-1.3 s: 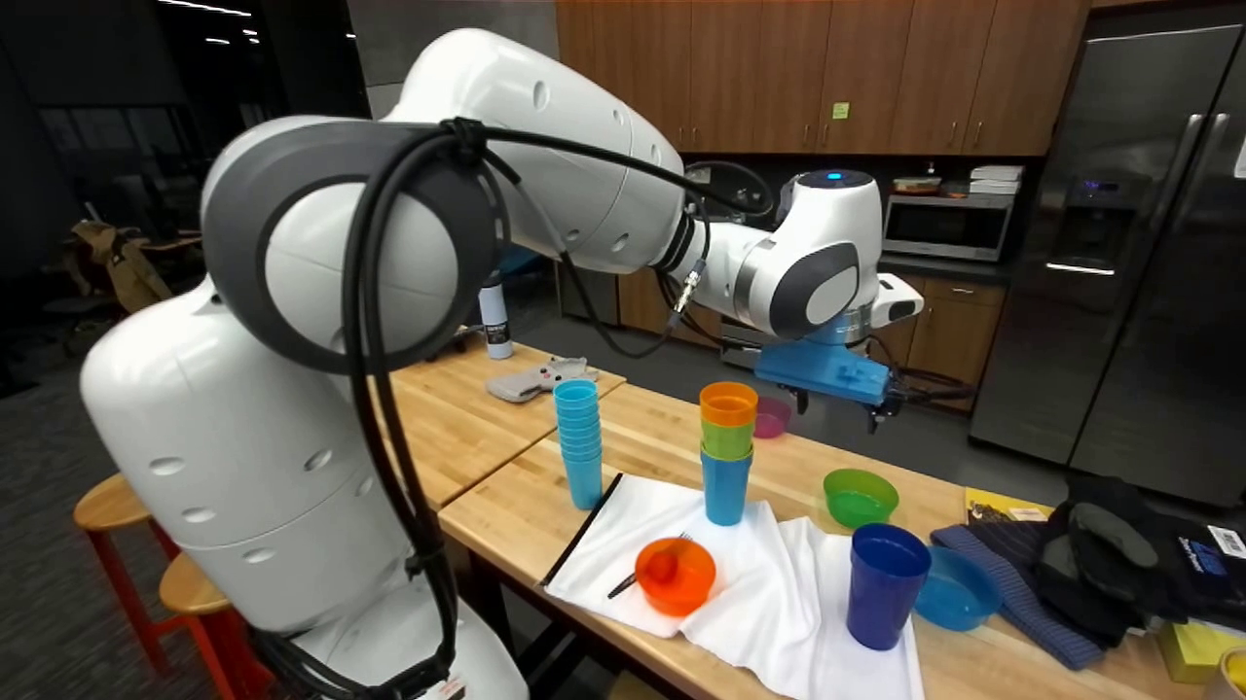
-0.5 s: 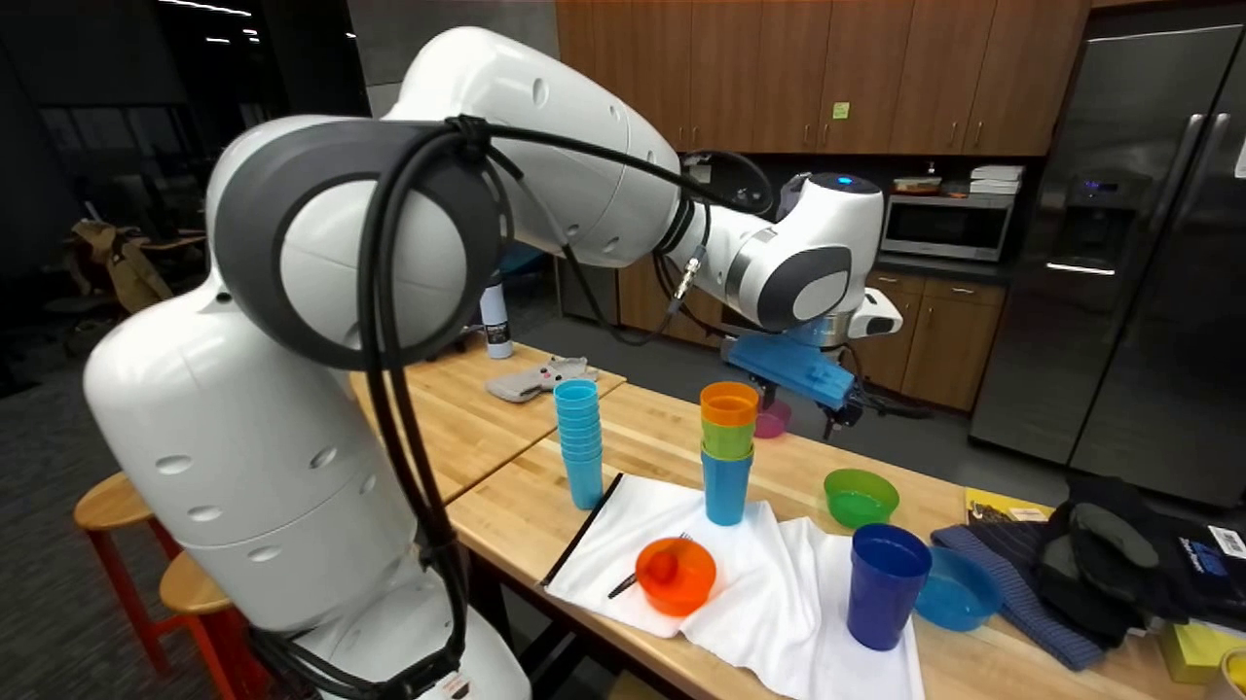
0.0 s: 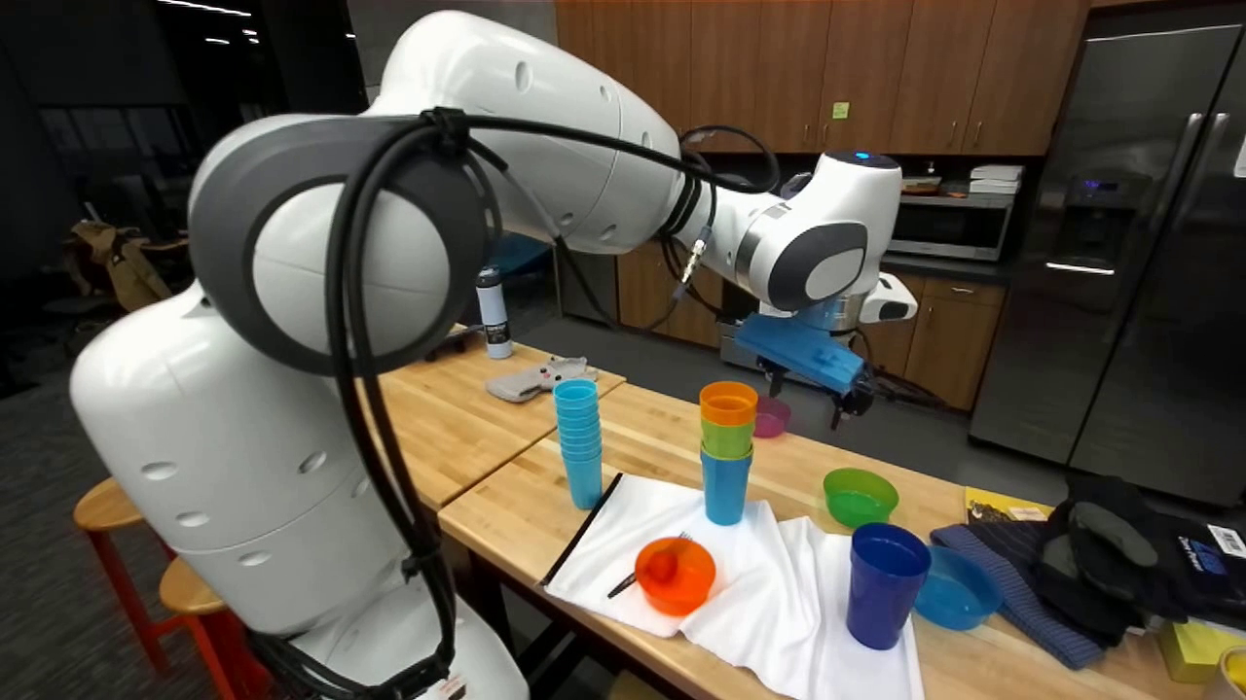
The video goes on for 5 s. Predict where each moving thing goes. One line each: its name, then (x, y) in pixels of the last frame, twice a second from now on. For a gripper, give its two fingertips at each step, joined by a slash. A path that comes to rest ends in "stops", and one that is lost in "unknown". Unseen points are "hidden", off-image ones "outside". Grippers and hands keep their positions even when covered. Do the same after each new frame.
gripper: (835, 427)/(778, 398) (848, 386)/(787, 369) (857, 386)/(795, 377) (851, 384)/(790, 376) (836, 380)/(776, 375) (834, 382)/(775, 379) (835, 383)/(775, 380) (834, 384)/(775, 380) (834, 384)/(775, 380) (825, 388)/(767, 384) (800, 393)/(744, 389)

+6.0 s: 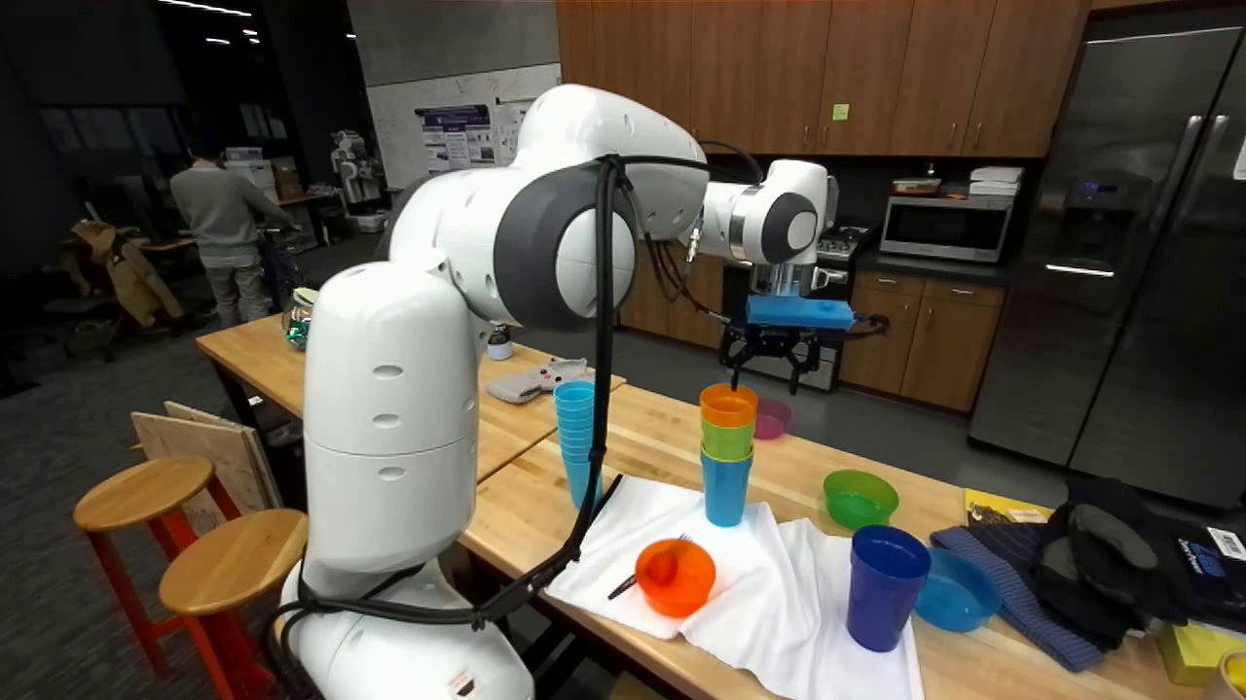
orange plastic cup: (728, 424) (728, 424) (729, 423) (729, 420) (725, 417) (723, 410) (728, 392) (726, 388) (717, 403) (721, 417) (721, 420)
nested green plastic cups: (726, 443) (726, 443) (727, 442) (727, 439) (724, 435) (723, 427) (728, 409) (726, 406) (716, 420) (719, 437) (719, 439)
gripper: (790, 394)/(736, 390) (780, 396)/(729, 393) (771, 402)/(741, 402) (758, 406)/(755, 406) (754, 404)/(751, 404) (750, 394)/(748, 394) (756, 370)/(753, 371) (755, 368)/(753, 368) (744, 387)/(741, 387) (754, 408)/(750, 408) (758, 411)/(747, 411)

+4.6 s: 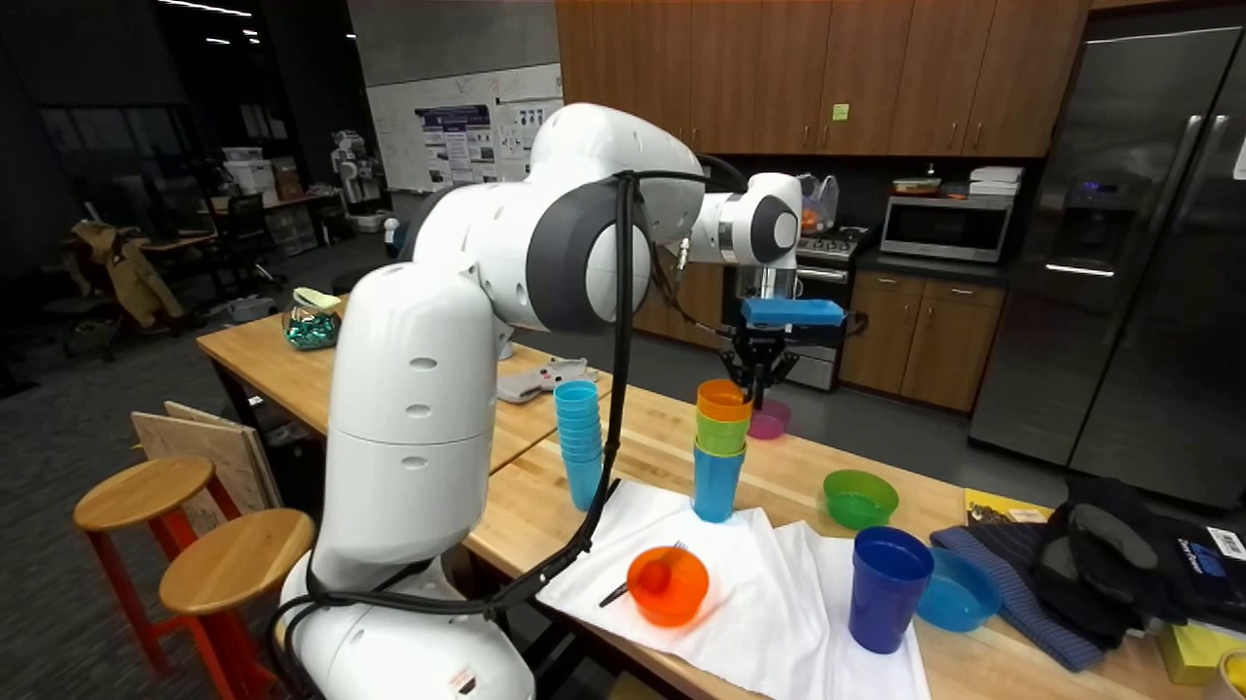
gripper: (757, 410)/(748, 410) (758, 411)/(747, 411) (774, 408)/(743, 410) (782, 396)/(731, 402) (769, 395)/(729, 401) (753, 399)/(742, 400) (749, 398)/(747, 399) (749, 396)/(747, 397) (751, 387)/(749, 387) stops

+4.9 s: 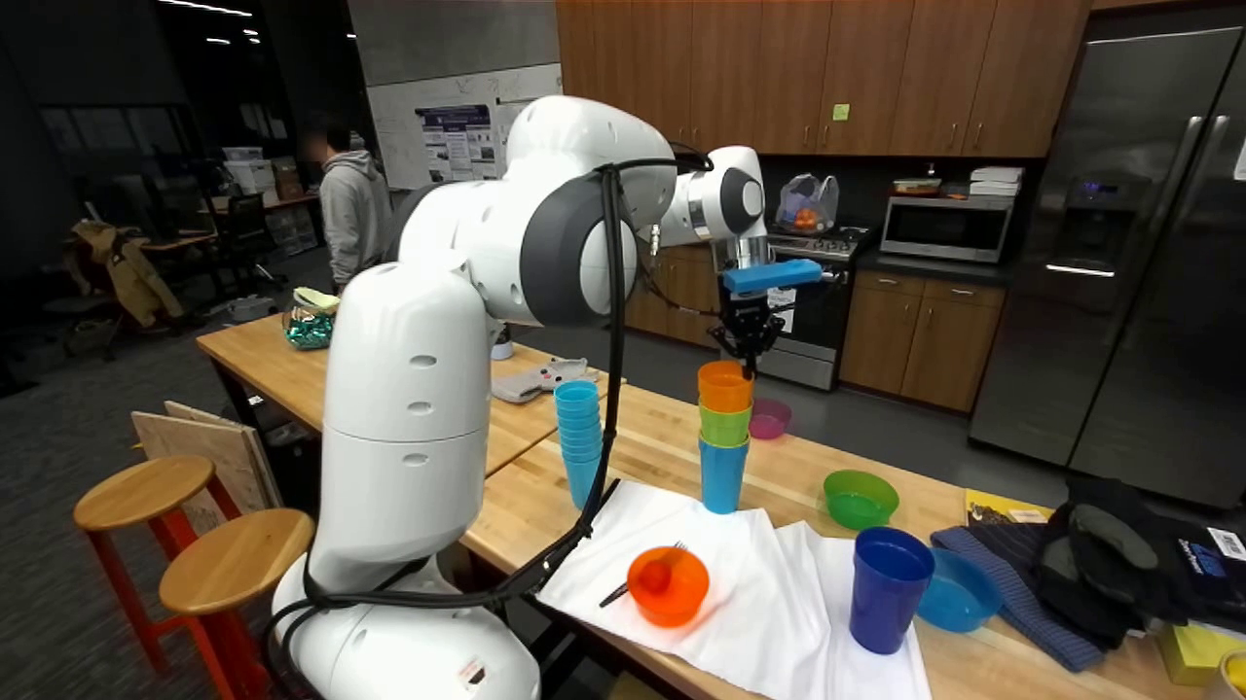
orange plastic cup: (724, 404) (727, 399) (732, 377) (735, 357) (744, 335) (765, 324) (798, 344) (776, 403) (764, 432) (754, 450) (740, 461)
gripper: (752, 379)/(750, 379) (754, 374)/(752, 374) (758, 349)/(757, 350) (760, 327)/(759, 328) (768, 304)/(766, 305) (794, 281)/(792, 282) (833, 316)/(830, 317) (811, 386)/(809, 386) (802, 417)/(799, 417) (790, 435)/(788, 435) (773, 445)/(771, 445)

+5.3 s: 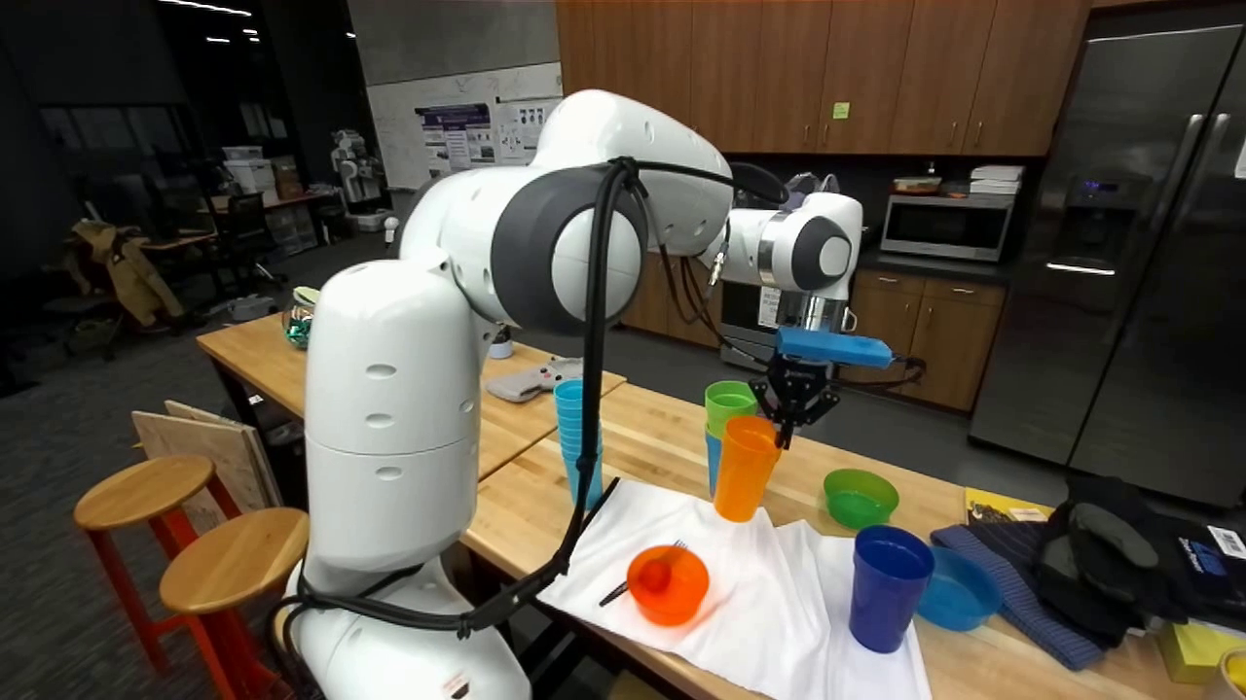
orange plastic cup: (746, 467) (799, 463) (807, 452) (808, 458) (808, 476) stops
gripper: (783, 449)/(781, 449) (836, 440)/(833, 440) (841, 427)/(838, 427) (840, 443)/(838, 443) (844, 462)/(842, 462) (855, 467)/(837, 465) (854, 466)/(837, 464) (876, 456)/(834, 454) (886, 428)/(827, 430) (878, 417)/(820, 417) (869, 359)/(811, 365)

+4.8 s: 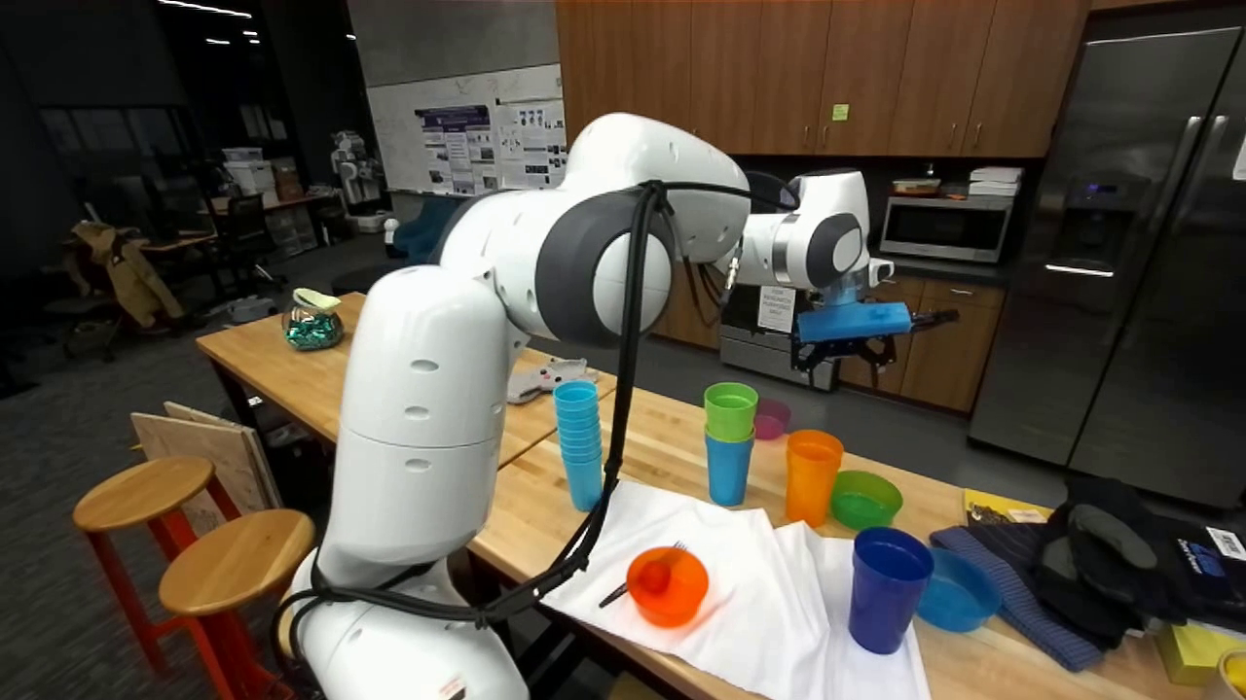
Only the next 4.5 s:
nested green plastic cups: (730, 422) (730, 422) (730, 422) (730, 422) (730, 422) (730, 422) (730, 422) (733, 419) (742, 412) (751, 404)
light blue plastic cup: (728, 467) (728, 467) (728, 467) (728, 467) (728, 467) (728, 467) (728, 467) (732, 464) (743, 457) (754, 450)
gripper: (873, 385)/(816, 389) (848, 342)/(791, 349) (803, 365)/(752, 364) (800, 381)/(748, 379) (784, 381)/(734, 381) (792, 395)/(743, 399) (795, 410)/(748, 414) (780, 406)/(756, 410) (771, 403)/(768, 403) (777, 390)/(774, 391)

